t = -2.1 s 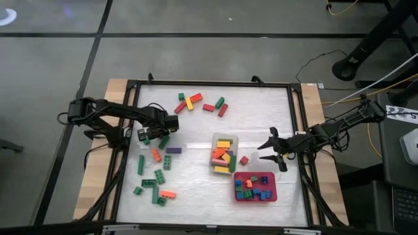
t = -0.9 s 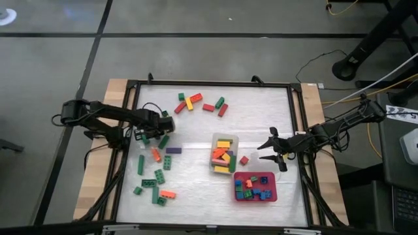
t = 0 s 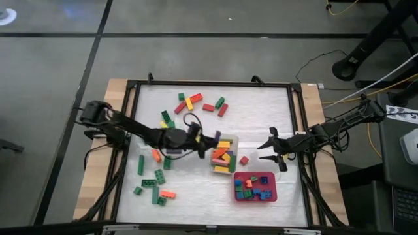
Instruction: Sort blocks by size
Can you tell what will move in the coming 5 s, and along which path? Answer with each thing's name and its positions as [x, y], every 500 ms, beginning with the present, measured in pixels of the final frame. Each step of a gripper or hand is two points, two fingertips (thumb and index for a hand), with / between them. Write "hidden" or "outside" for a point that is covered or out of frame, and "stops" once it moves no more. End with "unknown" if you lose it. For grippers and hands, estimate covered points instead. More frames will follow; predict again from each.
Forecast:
long purple block: [217, 138] [227, 157] stops
long green block: [166, 117] [166, 117] [166, 117] [166, 117] [166, 117] [166, 117] [199, 125] [214, 136] [217, 149] [218, 159] [218, 159]
robot's left gripper: [217, 141]/[218, 143] [220, 142]/[223, 147] [188, 121]/[194, 123] [162, 117]/[170, 116] [164, 116]/[171, 113] [165, 117]/[169, 116] [201, 115]/[204, 115] [219, 140]/[221, 143] [220, 143]/[223, 146] [211, 161]/[212, 163] [163, 187]/[169, 190]

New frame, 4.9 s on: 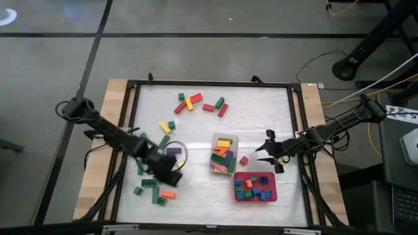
long green block: [149, 183] hidden hidden hidden hidden hidden hidden [219, 151] [225, 157] [228, 159] [229, 159]
robot's left gripper: [170, 184]/[176, 187] [145, 182]/[151, 188] [148, 179]/[148, 187] [149, 180]/[148, 189] [149, 179]/[149, 187] [149, 180]/[150, 185] [160, 174]/[162, 178] [218, 151]/[219, 157] [228, 147]/[229, 154] [226, 128]/[228, 135] [215, 119]/[218, 126]
robot's right gripper: [257, 159]/[255, 151] [257, 159]/[255, 151] [256, 159]/[255, 151] [256, 159]/[255, 151] [256, 159]/[255, 151] [256, 159]/[255, 151] [256, 159]/[255, 151] [249, 140]/[251, 131] [243, 120]/[245, 112] [231, 108]/[232, 102] [224, 104]/[223, 97]

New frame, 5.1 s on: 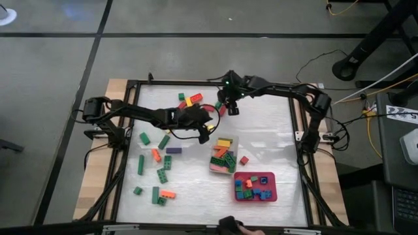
long green block: [219, 102] hidden hidden hidden hidden hidden hidden hidden hidden [219, 146] [219, 146]
human hand: [242, 234]/[238, 226] [240, 232]/[233, 223] [237, 229]/[231, 219] [237, 230]/[232, 221] outside outside outside outside outside outside [251, 234]/[250, 229]
robot's left gripper: [213, 120]/[215, 127] [207, 123]/[208, 129] [203, 126]/[204, 130] [203, 126]/[204, 130] [198, 120]/[199, 124] [186, 107]/[188, 110] [185, 107]/[187, 110] [185, 106]/[186, 110] [177, 107]/[179, 111] [177, 106]/[182, 111] [180, 112]/[182, 113]
robot's right gripper: [223, 104]/[222, 97] [221, 107]/[220, 100] [220, 107]/[218, 101] [221, 107]/[220, 104] [222, 106]/[220, 103] [222, 137]/[220, 134] [222, 145]/[219, 140] [222, 142]/[219, 136] [229, 129]/[227, 123] [230, 116]/[229, 110] [230, 105]/[230, 99]

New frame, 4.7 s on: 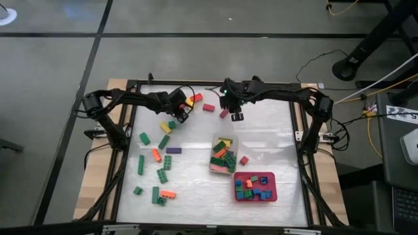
long red block: [180, 107] [189, 114] [217, 133] [222, 140] [221, 134] [221, 137] [225, 139] stops
human hand: outside [251, 234]/[250, 229] [249, 234]/[246, 227] [247, 232]/[243, 224] [246, 232]/[242, 223] [246, 231]/[242, 223] [245, 231]/[241, 223] [244, 232]/[239, 224] [242, 231]/[238, 223] outside outside
robot's left gripper: [177, 108]/[181, 112] [187, 117]/[188, 119] [215, 133]/[216, 136] [220, 139]/[221, 143] [219, 134]/[220, 138] [218, 137]/[219, 141] [219, 134]/[220, 142] [218, 133]/[219, 141] [213, 133]/[214, 141] [194, 127]/[196, 132] [182, 118]/[185, 123]
robot's right gripper: [229, 109]/[228, 103] [230, 104]/[230, 99] [228, 103]/[228, 97] [225, 102]/[224, 96] [225, 103]/[224, 97] [225, 102]/[224, 96] [225, 103]/[224, 98] [228, 112]/[226, 106] [228, 113]/[226, 108] [230, 115]/[229, 112] [228, 121]/[225, 118]

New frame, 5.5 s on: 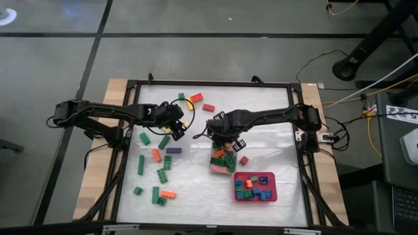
small green block: hidden hidden hidden hidden hidden hidden hidden hidden [211, 144] [223, 158] [244, 181]
robot's left gripper: [181, 118]/[184, 123] [181, 119]/[183, 123] [169, 120]/[173, 122] [172, 119]/[175, 122] [172, 118]/[176, 124] [170, 120]/[173, 127] [171, 121]/[173, 129] [177, 122]/[179, 126] [205, 132]/[205, 136] [235, 158]/[234, 163] [250, 182]/[248, 189]
robot's right gripper: [228, 135]/[226, 131] [228, 138]/[225, 130] [231, 134]/[228, 126] [231, 134]/[228, 126] [231, 134]/[228, 126] [231, 134]/[228, 126] [236, 134]/[232, 127] [240, 129]/[238, 121] [243, 115]/[243, 106] [238, 96]/[240, 88] [244, 94]/[246, 87]

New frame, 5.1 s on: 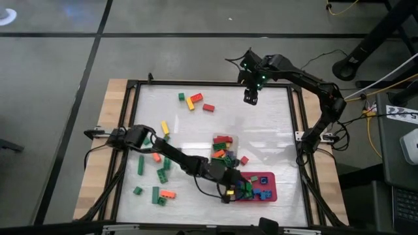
robot's left gripper: [250, 184]/[249, 190] [247, 173]/[246, 183] [218, 132]/[218, 142] [201, 109]/[203, 118] [199, 103]/[201, 112] [199, 104]/[202, 112] [199, 104]/[202, 112] [199, 104]/[202, 112] [199, 102]/[201, 110] [205, 96]/[208, 104] [208, 100]/[209, 108]
robot's right gripper: [246, 96]/[248, 89] [250, 105]/[253, 99] [251, 134]/[252, 128] [246, 149]/[244, 141] [247, 160]/[243, 153] [247, 162]/[243, 155] [246, 163]/[242, 156] [245, 166]/[240, 160] [246, 161]/[243, 156] [248, 159]/[246, 154] [253, 181]/[251, 174]

